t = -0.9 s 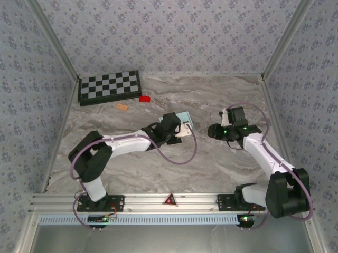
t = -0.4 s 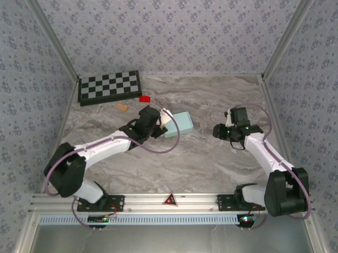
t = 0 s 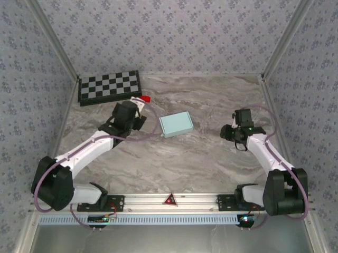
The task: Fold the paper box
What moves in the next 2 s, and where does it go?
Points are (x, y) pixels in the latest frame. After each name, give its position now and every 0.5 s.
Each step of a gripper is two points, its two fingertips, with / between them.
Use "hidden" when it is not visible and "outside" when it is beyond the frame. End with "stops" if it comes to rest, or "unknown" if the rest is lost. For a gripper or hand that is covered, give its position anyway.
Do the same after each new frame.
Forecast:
robot's left gripper: (122, 107)/(139, 115) (92, 120)/(112, 119) (96, 124)/(115, 122) (100, 120)/(118, 120) (99, 122)/(116, 122)
robot's right gripper: (224, 133)/(231, 135) (236, 130)/(245, 133) (236, 125)/(246, 127) (231, 120)/(242, 121) (227, 123)/(238, 123)

